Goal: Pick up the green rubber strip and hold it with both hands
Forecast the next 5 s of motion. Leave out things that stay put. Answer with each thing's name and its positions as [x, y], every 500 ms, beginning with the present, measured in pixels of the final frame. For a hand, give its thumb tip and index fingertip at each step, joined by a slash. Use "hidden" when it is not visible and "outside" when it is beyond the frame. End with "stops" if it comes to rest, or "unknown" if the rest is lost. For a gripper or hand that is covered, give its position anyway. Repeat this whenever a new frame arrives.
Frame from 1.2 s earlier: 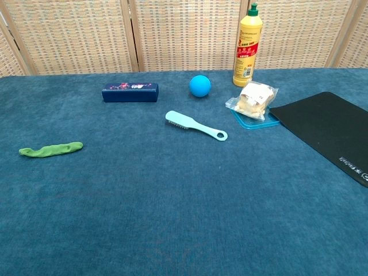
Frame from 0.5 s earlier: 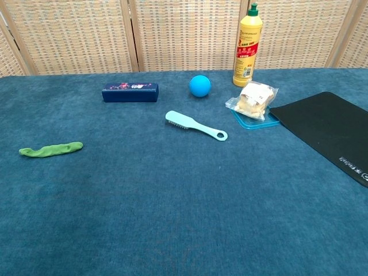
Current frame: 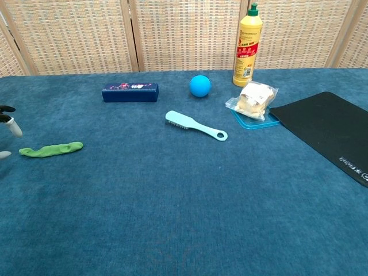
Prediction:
green rubber strip: [52, 150] [52, 150] [52, 150] [52, 150] [50, 145] [53, 126] [98, 82] [176, 55] [209, 59] [211, 59] [213, 60]
left robot hand: [10, 154]/[21, 136] [24, 155]/[30, 141] [26, 157]/[30, 147] [29, 158]/[32, 149] [27, 148]/[27, 141] [31, 120]/[30, 113] [78, 63]/[76, 54] [159, 28]/[156, 18] [198, 30]/[194, 21] [203, 29]/[198, 20] [204, 29]/[199, 20]
right robot hand: outside outside outside outside outside outside outside [345, 106]/[313, 79] [285, 100]/[258, 75] [235, 105]/[220, 87] [218, 100]/[215, 88]

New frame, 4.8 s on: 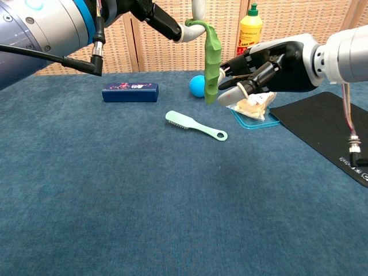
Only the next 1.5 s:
left robot hand: [205, 28]/[199, 20] [204, 30]/[198, 22] [200, 32]/[194, 24] [189, 34]/[181, 28]
right robot hand: [219, 102]/[212, 87] [218, 97]/[220, 88] [221, 92]/[230, 84] [228, 89]/[235, 78]

